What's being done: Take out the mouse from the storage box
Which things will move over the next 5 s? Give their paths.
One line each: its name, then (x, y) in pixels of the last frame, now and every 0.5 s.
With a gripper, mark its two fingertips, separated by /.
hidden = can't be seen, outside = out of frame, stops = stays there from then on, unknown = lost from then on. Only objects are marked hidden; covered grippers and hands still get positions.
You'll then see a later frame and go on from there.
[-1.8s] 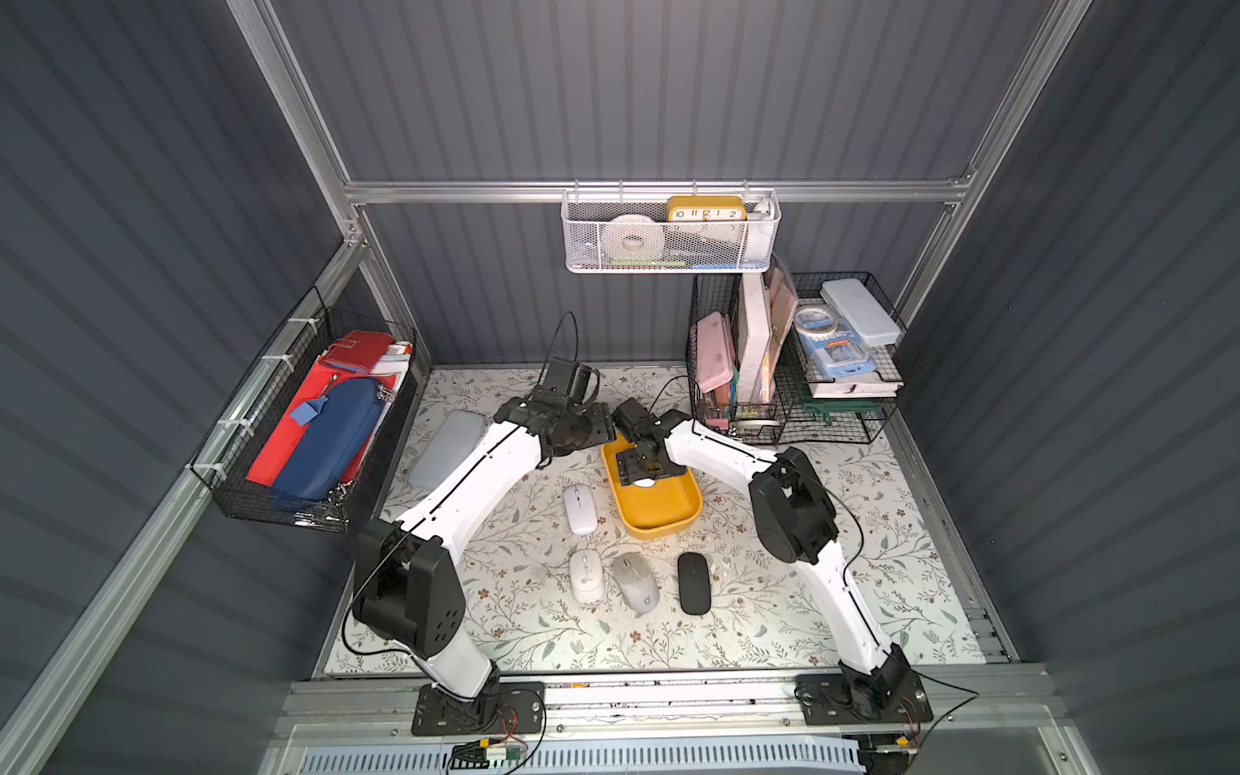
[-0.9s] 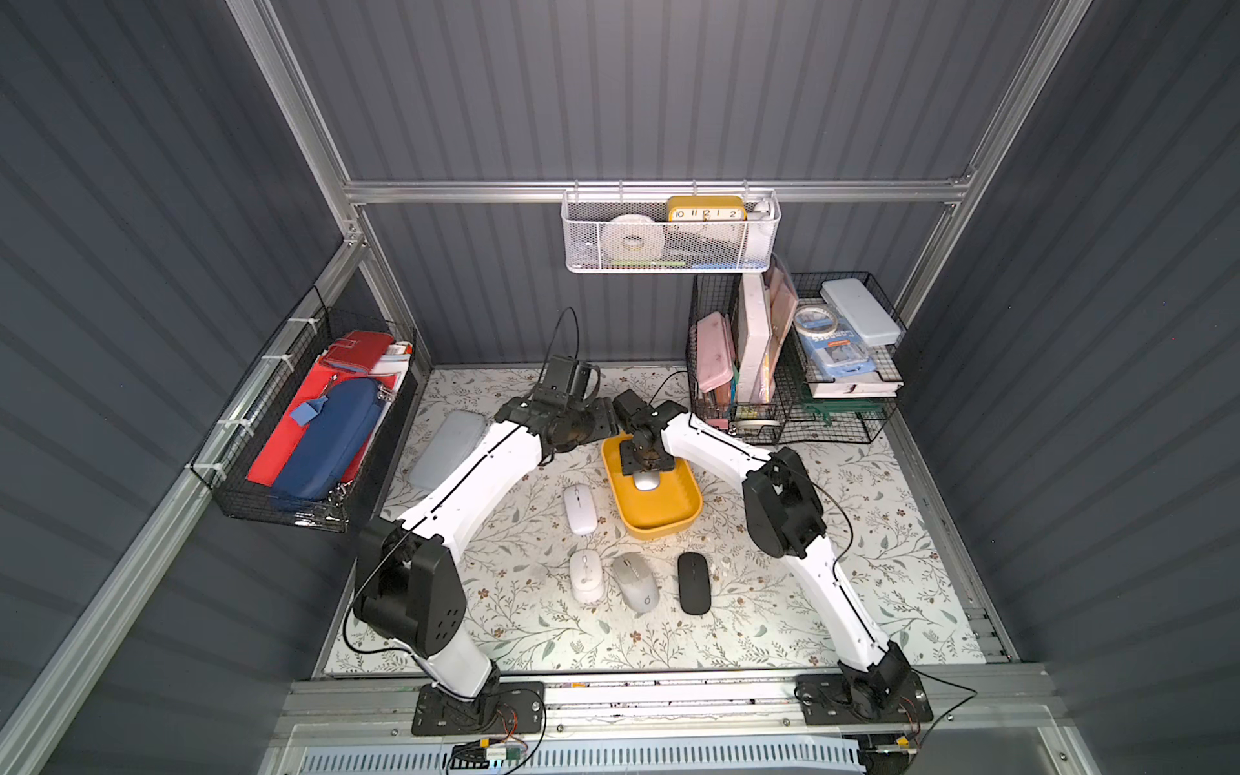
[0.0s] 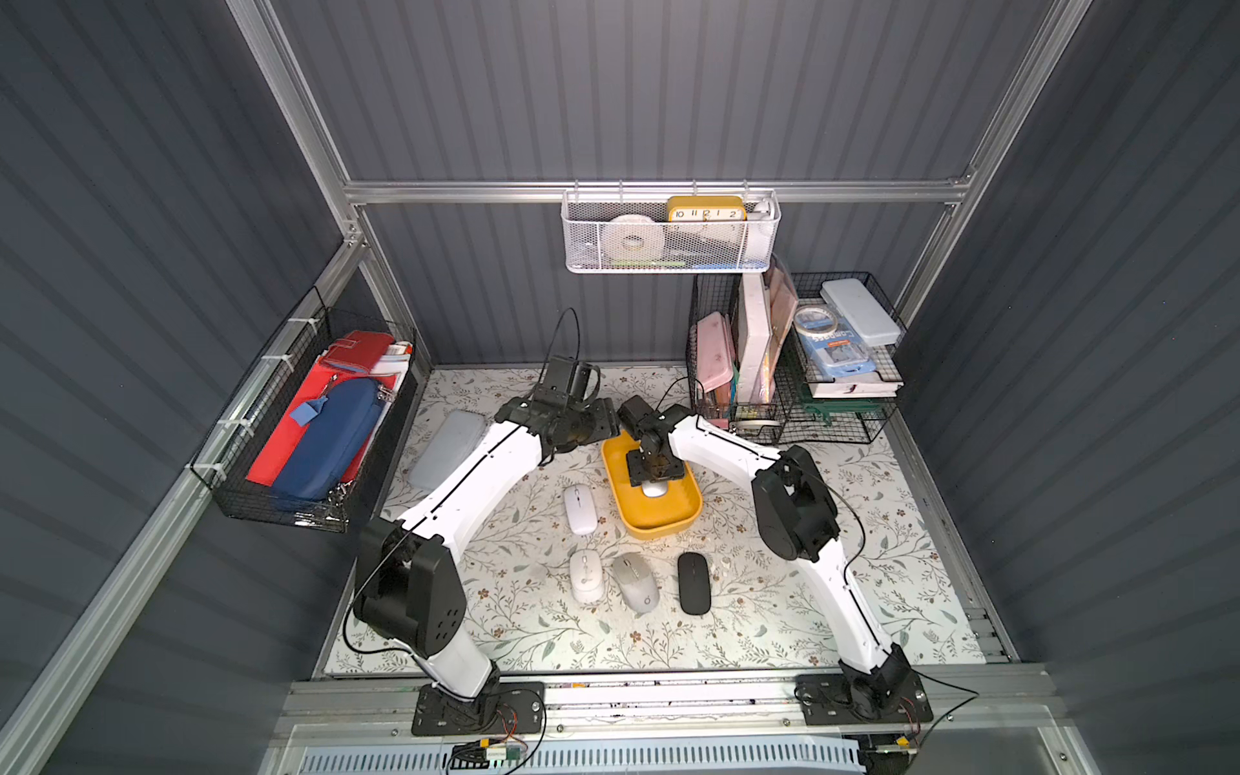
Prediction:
silver computer mouse: (651, 479) (659, 484) (669, 464) (738, 517) (746, 560) (742, 570) stops
robot's left gripper: (588, 431)/(618, 421) (588, 431)/(619, 422) (589, 428)/(620, 419) (585, 421)/(617, 411) (586, 421)/(618, 411) (589, 421)/(622, 412) (567, 411)/(615, 398) (479, 378)/(536, 358) (467, 422)/(516, 411) (474, 450)/(521, 445) (476, 438)/(522, 433)
robot's right gripper: (635, 482)/(662, 477) (641, 487)/(667, 481) (644, 459)/(672, 453) (729, 515)/(760, 514) (730, 564)/(760, 565) (719, 576)/(757, 578) (720, 548)/(772, 551) (775, 424)/(834, 427) (818, 428)/(867, 435) (794, 452)/(838, 453) (792, 456)/(835, 455)

